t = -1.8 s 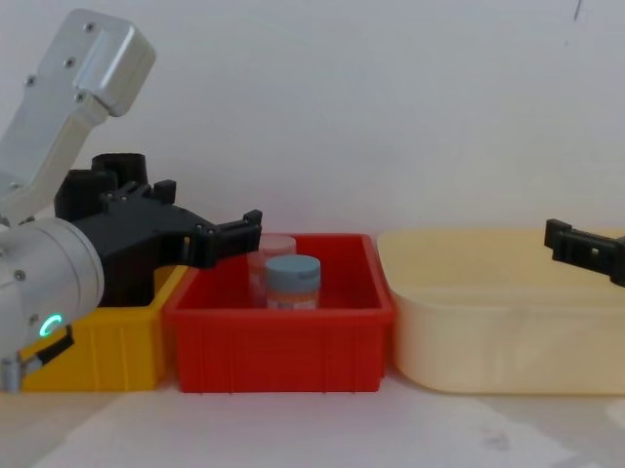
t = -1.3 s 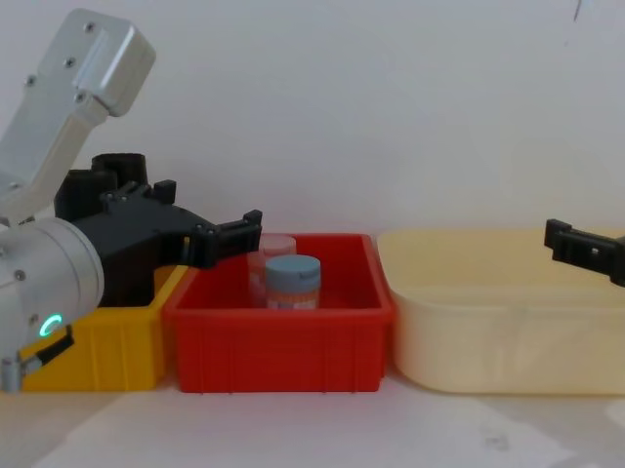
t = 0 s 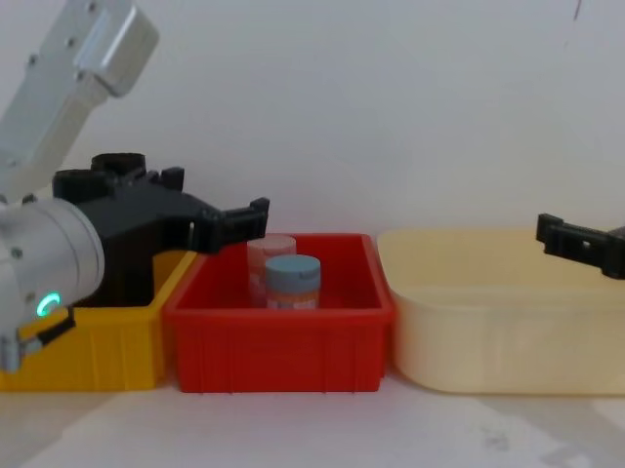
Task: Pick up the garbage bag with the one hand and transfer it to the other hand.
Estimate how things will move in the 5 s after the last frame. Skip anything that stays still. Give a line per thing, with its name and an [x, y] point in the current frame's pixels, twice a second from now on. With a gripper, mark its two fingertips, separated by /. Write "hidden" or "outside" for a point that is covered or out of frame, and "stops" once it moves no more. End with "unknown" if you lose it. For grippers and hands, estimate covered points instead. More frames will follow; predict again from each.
left gripper: [263, 218]/[176, 182] [261, 141]/[172, 103] [181, 119]/[89, 88] [102, 169]/[16, 148] [103, 195]/[23, 177] [107, 217]/[30, 201] [120, 223]/[40, 205] [133, 222]/[54, 205] stops
right gripper: [541, 230]/[619, 239] [488, 190]/[568, 181] [434, 156]/[501, 152] [381, 151]/[441, 146] [353, 160]/[410, 154] [329, 168]/[383, 162] [320, 176]/[373, 168] [310, 189]/[363, 179] [280, 213]/[337, 199] [256, 231]/[313, 215] [248, 252]/[302, 234]

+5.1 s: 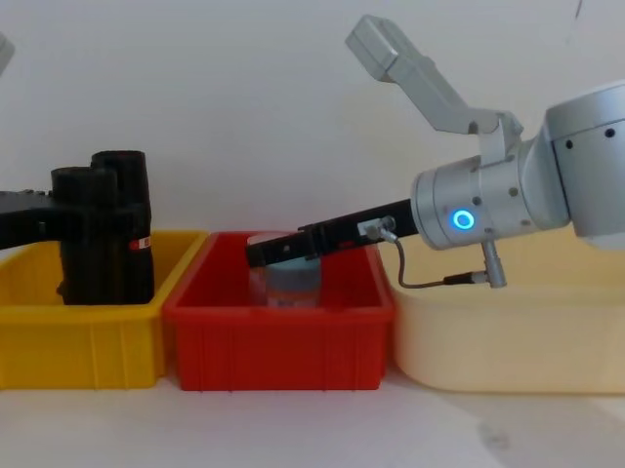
black garbage bag roll: [92, 265] [92, 265] [92, 265] [92, 265] [92, 265] [92, 265] [92, 265] [94, 264] [95, 263] [110, 193] [130, 104]
blue-lidded toothpick jar: [293, 303] [293, 303] [293, 303] [293, 303] [293, 303] [291, 303] [291, 303] [291, 303] [291, 303] [311, 233] [337, 144]
left gripper: [138, 221]/[59, 205] [138, 221]/[59, 205] [138, 221]/[59, 205] [138, 221]/[59, 205] [138, 221]/[59, 205] [138, 221]/[59, 205] [133, 220]/[68, 206] [124, 218]/[84, 208] [122, 217]/[88, 209] [138, 145]/[104, 138] [158, 56]/[125, 51]
right gripper: [248, 256]/[301, 239] [246, 260]/[298, 243] [246, 260]/[298, 243] [250, 266]/[297, 249] [254, 272]/[295, 255] [260, 271]/[284, 260] [262, 271]/[281, 261] [263, 271]/[281, 261] [263, 270]/[281, 261] [287, 195]/[305, 189] [317, 101]/[335, 100]

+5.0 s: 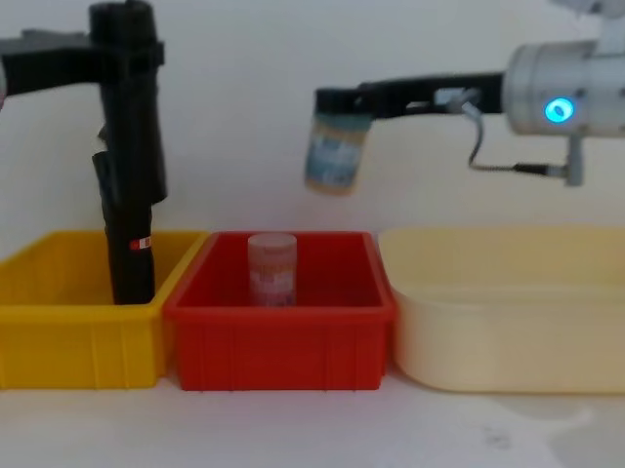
black garbage bag roll: [130, 104] [229, 59] [344, 48] [457, 51] [510, 57] [530, 61] [536, 62] stops
blue-lidded toothpick jar: [337, 144] [468, 101] [568, 112] [573, 161] [495, 272] [474, 298] stops
left gripper: [158, 56]/[125, 51] [256, 3]/[225, 5] [367, 0]/[338, 0] [479, 0]/[450, 0] [540, 0]/[511, 4] [564, 2]/[534, 7] [571, 4]/[541, 8] stops
right gripper: [317, 101]/[335, 100] [452, 53]/[463, 56] [555, 63]/[561, 67] [554, 113]/[593, 104] [539, 139]/[603, 122] [555, 133]/[619, 116] [595, 135]/[623, 119] [609, 120]/[623, 107] [574, 93]/[623, 85] [550, 80]/[622, 72] [538, 81]/[608, 69]

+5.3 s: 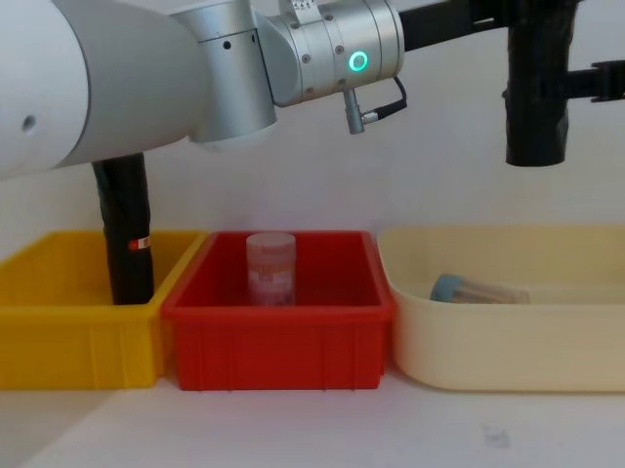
black garbage bag roll: [539, 62] [539, 62] [539, 62] [538, 62] [537, 63] [556, 59] [595, 57] hidden hidden hidden [621, 291]
left gripper: [574, 4]/[544, 9] [574, 4]/[544, 9] [574, 4]/[544, 9] [574, 4]/[544, 9] [583, 1]/[534, 9] [588, 0]/[528, 10] stops
right gripper: [525, 87]/[594, 75] [496, 95]/[570, 82] [490, 95]/[548, 85] [492, 95]/[526, 89] [491, 95]/[525, 90] [511, 93]/[545, 87] [552, 96]/[586, 89] [574, 100]/[614, 88] [579, 102]/[623, 85] stops

